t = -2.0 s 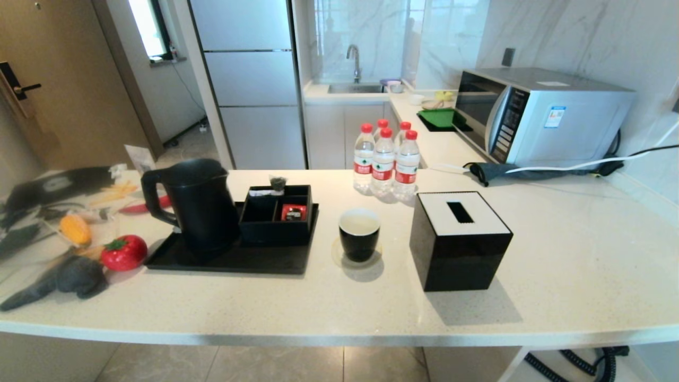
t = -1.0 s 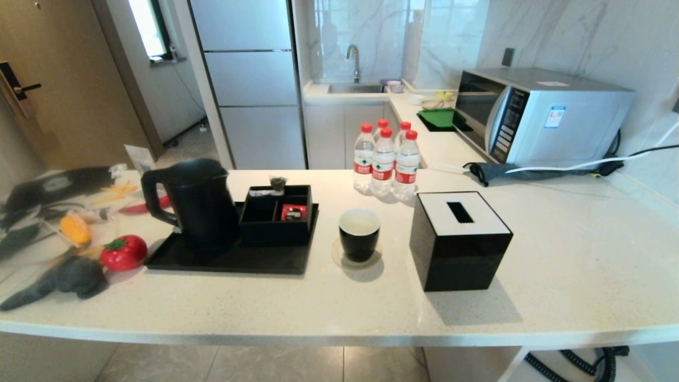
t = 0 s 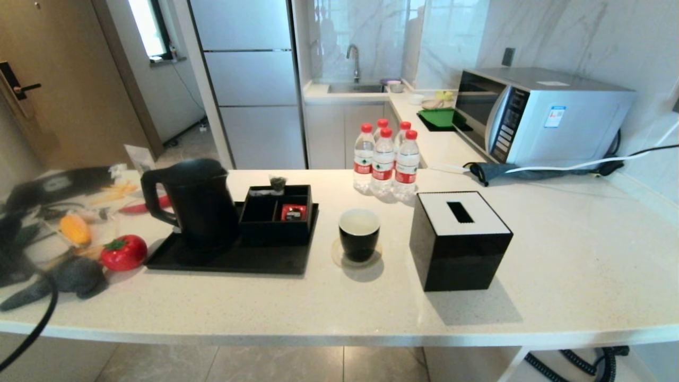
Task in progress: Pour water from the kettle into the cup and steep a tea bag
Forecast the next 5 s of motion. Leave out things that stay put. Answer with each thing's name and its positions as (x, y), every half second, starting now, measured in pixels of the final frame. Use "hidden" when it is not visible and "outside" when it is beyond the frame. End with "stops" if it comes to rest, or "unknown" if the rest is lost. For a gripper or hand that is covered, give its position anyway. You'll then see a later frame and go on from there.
robot's left gripper: (13, 241) (38, 193) (79, 215) (110, 219) (127, 212) (141, 200) (147, 199) (152, 195) (153, 187) (154, 182) (158, 180)

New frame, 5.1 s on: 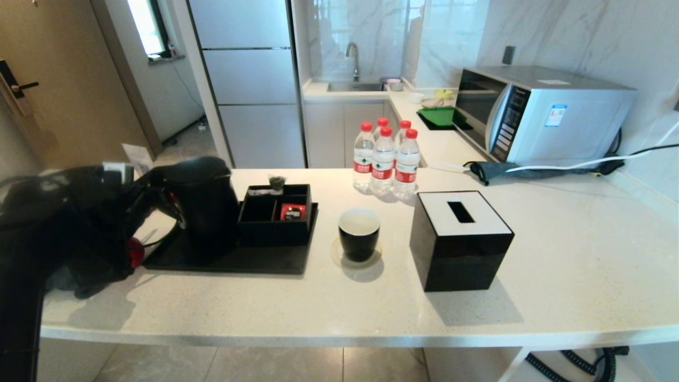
black electric kettle: (199, 204) (195, 201) (195, 197) (188, 190) (176, 182) (167, 174) (174, 173) (202, 180) (248, 180) (273, 192) (275, 209)
robot's left gripper: (158, 179) (156, 178) (152, 170) (140, 165) (128, 160) (107, 151) (117, 146) (145, 148) (189, 143) (211, 155) (214, 171)

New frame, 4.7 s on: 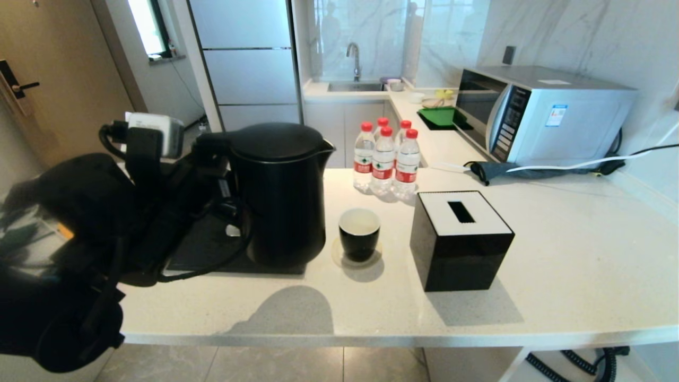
black electric kettle: (276, 194) (275, 216) (274, 218) (273, 218) (283, 218) (290, 222) (291, 226) (290, 227) (288, 222) stops
robot's left gripper: (210, 157) (215, 177) (214, 183) (216, 183) (227, 182) (235, 183) (238, 188) (238, 190) (240, 181) (241, 177) (245, 176)

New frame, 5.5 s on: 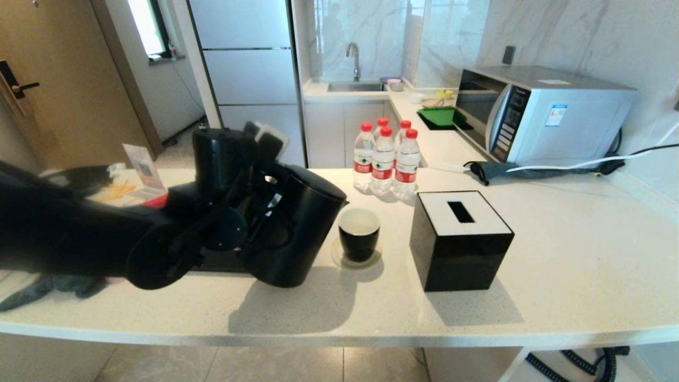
robot's left gripper: (248, 176) (249, 177) (251, 172) (255, 168) (260, 170) (261, 170) (261, 171) (262, 166) stops

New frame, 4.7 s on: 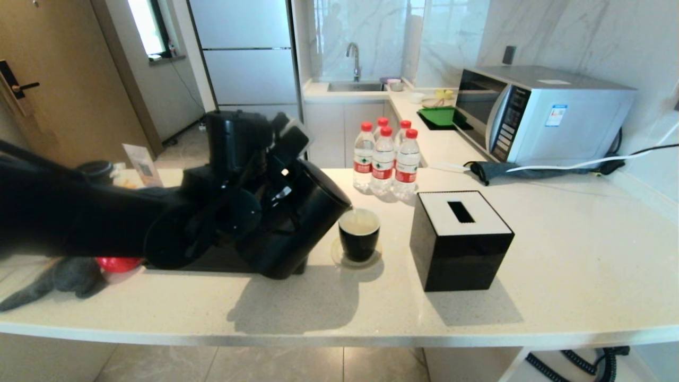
black electric kettle: (290, 214) (290, 215) (289, 215) (289, 214) (289, 214) (289, 214) (289, 215) (290, 215) (295, 215) (295, 200) (291, 182)
robot's left gripper: (261, 162) (262, 163) (262, 162) (263, 162) (263, 161) (264, 162) (265, 163) (265, 163) (265, 165) (265, 159) (250, 139)

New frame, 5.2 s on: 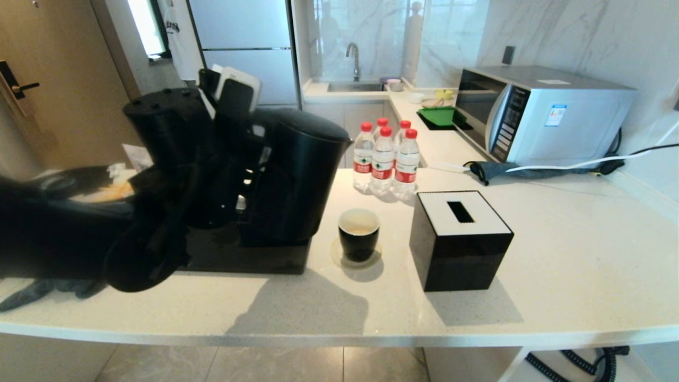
black electric kettle: (290, 174) (214, 143) (169, 150) (153, 169) (167, 196) (181, 206) (191, 205) stops
robot's left gripper: (231, 128) (137, 109) (83, 130) (77, 154) (104, 185) (125, 187) (139, 194) (144, 197) (144, 197) (134, 203) (117, 222)

